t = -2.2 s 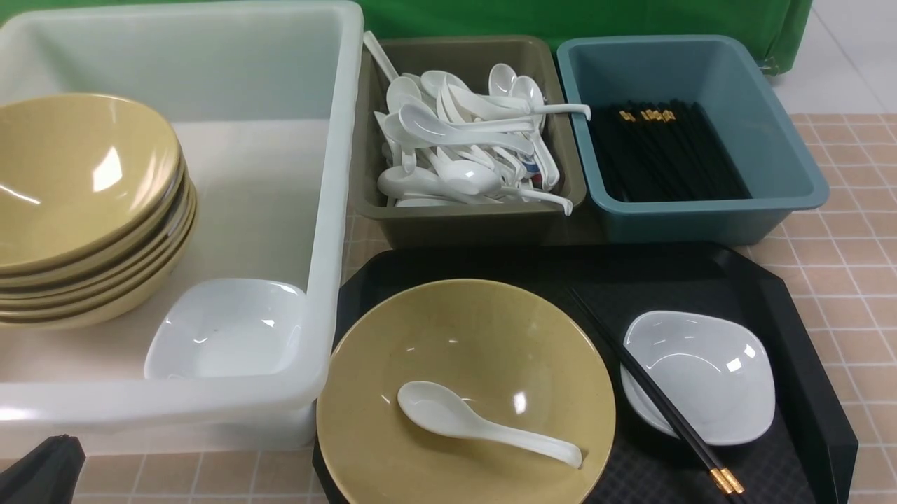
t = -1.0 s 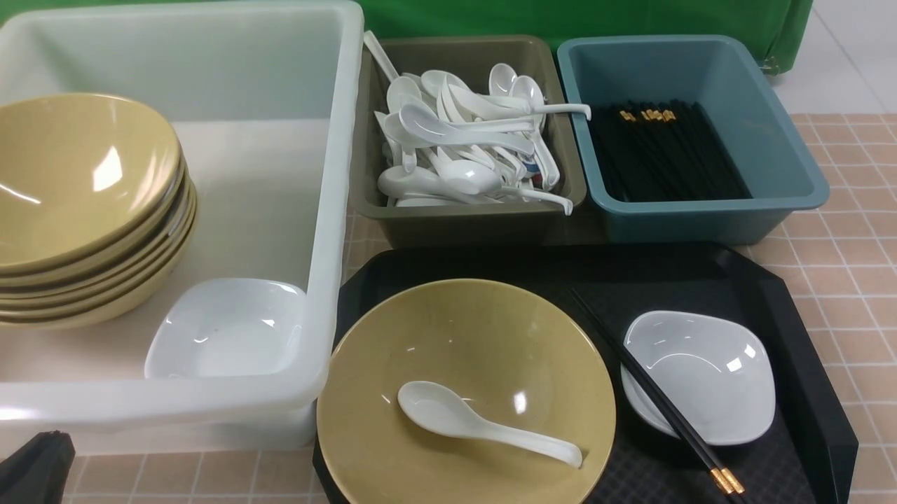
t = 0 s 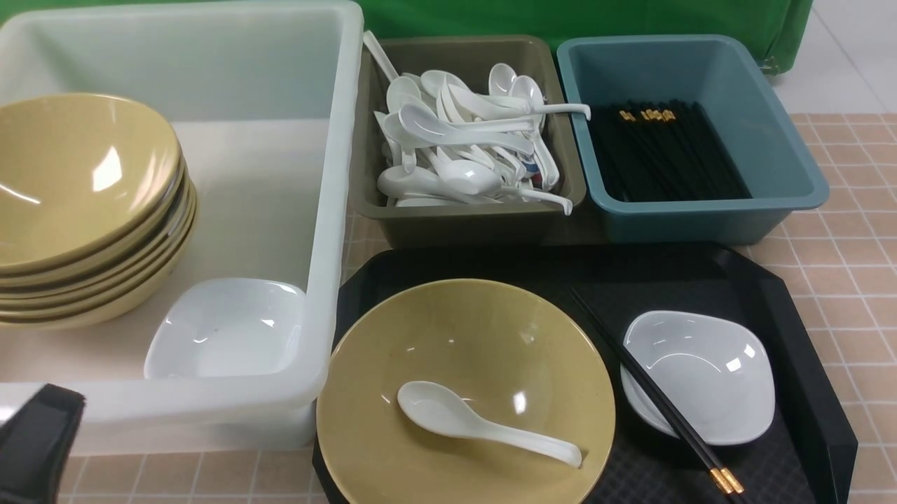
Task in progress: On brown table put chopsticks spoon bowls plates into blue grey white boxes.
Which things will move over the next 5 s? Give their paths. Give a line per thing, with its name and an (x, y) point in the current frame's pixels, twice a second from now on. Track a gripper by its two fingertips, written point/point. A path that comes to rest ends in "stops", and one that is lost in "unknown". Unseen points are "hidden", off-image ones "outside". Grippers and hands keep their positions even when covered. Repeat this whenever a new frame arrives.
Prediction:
black chopsticks with gold ends: (660, 398) (660, 398) (660, 398) (660, 398) (660, 398) (660, 398) (669, 389) (677, 377) (678, 272) (689, 114) (694, 123)
robot's left gripper: (72, 399)/(72, 399) (88, 342)/(88, 342) (128, 300)/(128, 300) (416, 277)/(416, 277) (416, 314)/(416, 314) (417, 311)/(417, 312) (418, 310)/(418, 310) (418, 309)/(418, 309) (366, 254)/(366, 254) (440, 31)/(440, 31) (442, 28)/(443, 28)
robot's right gripper: outside outside (893, 341)/outside (710, 377)/(734, 355) (644, 398)/(688, 360) (641, 402)/(680, 367) (662, 389)/(700, 361) (663, 402)/(686, 386) (679, 312)/(692, 301) (661, 57)/(677, 53) (675, 81)/(722, 67)

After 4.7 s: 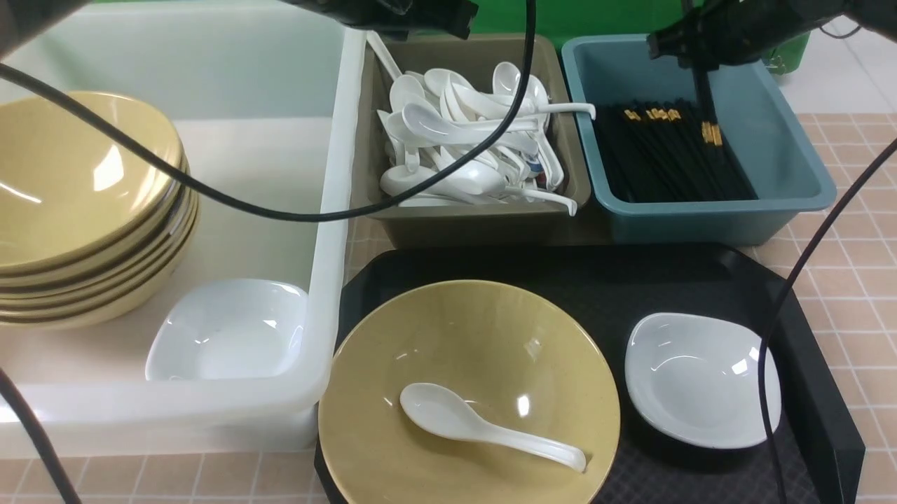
black chopsticks with gold ends: (699, 73) (691, 157) hidden hidden (691, 157) (691, 157) (691, 157) hidden (691, 157) stops
white soup spoon: (484, 424) (484, 424) (484, 424) (482, 419) (474, 393) (468, 67) (469, 108) (461, 111) (457, 112) (457, 112) hidden
large tan bowl: (467, 398) (467, 398) (467, 398) (467, 398) (467, 398) (467, 398) (467, 398) (467, 398) (467, 398) (515, 384) (466, 233)
robot's left gripper: (446, 12)/(446, 12) (399, 65)/(399, 65) (289, 247)/(289, 247) (304, 256)/(305, 256) (303, 247)/(303, 248) (266, 138)/(266, 138) (334, 149)/(334, 150) (437, 199)/(439, 201) (454, 268)/(485, 303) (460, 315)/(468, 324) (405, 174)/(405, 174)
robot's right gripper: (679, 62)/(698, 59) (659, 89)/(707, 65) (559, 379)/(589, 327) (509, 488)/(516, 426) (499, 423)/(503, 403) (482, 103)/(496, 89) (468, 37)/(515, 18) (584, 169)/(620, 135) (702, 288)/(722, 265) (696, 268)/(715, 246) (619, 125)/(622, 121)

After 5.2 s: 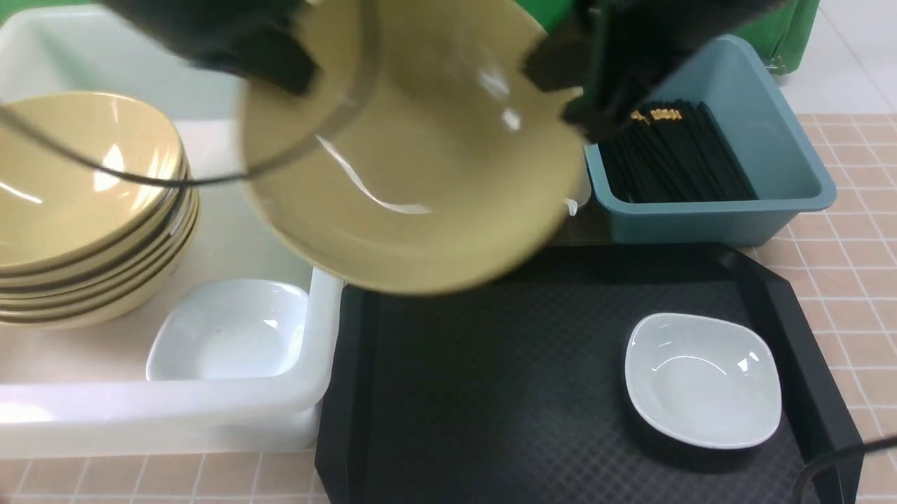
large tan bowl: (412, 139) (189, 142) (54, 151) (51, 169) stops
small white dish: (702, 379) (702, 379) (702, 379) (702, 379) (702, 379) (702, 379) (698, 381) (582, 284) (291, 184) (181, 266) (206, 300)
robot's left gripper: (301, 80)/(301, 80) outside outside outside (333, 123)/(387, 130) (616, 287)/(663, 315) (663, 346)/(700, 366) (585, 223)/(586, 223) (203, 131)/(203, 132) (138, 232)/(138, 232) (185, 243)/(206, 255)
robot's right gripper: (526, 80)/(529, 75) (332, 105)/(334, 99) (339, 117)/(341, 111) (401, 111)/(403, 106) (622, 137)/(625, 134) (808, 220)/(812, 215) (847, 319)/(851, 314) (775, 260)/(781, 254) (435, 237)/(439, 227) (409, 257)/(413, 246) (410, 258)/(414, 245)

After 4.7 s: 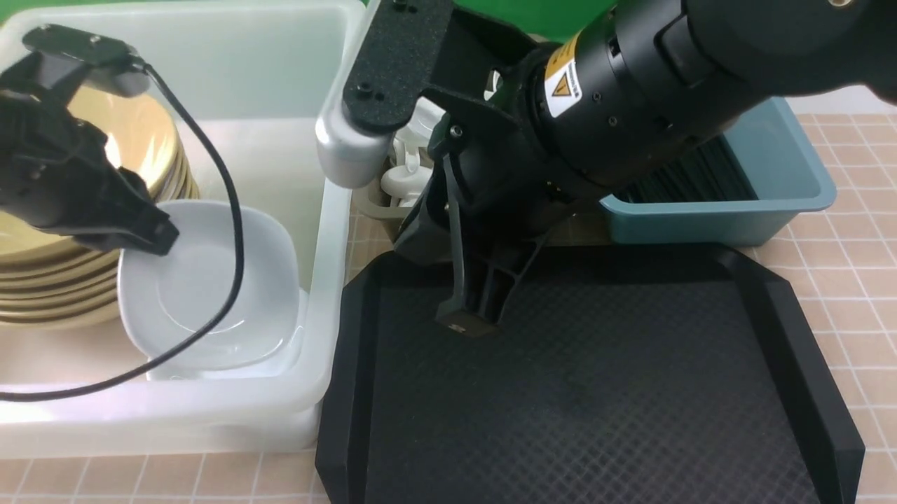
small white dish: (209, 284) (205, 311) (217, 322) (227, 330) stops
robot's left gripper: (171, 238)/(172, 239) (163, 237)/(201, 261) (71, 134)/(110, 150) (29, 333)/(29, 333) outside stops
robot's right gripper: (410, 257)/(413, 246) (413, 261)/(417, 248) (434, 250)/(439, 236) (564, 161)/(573, 145) (666, 168)/(678, 149) (632, 199)/(645, 178) (618, 206)/(625, 195) (885, 239)/(890, 236) outside outside outside

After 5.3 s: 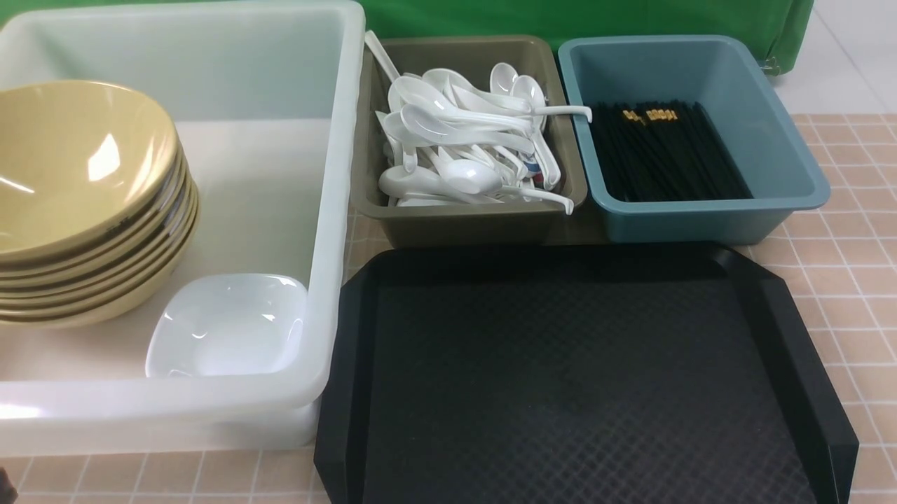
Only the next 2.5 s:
robot's left gripper: outside (42, 412)/(43, 412) (70, 452)/(70, 452) stops

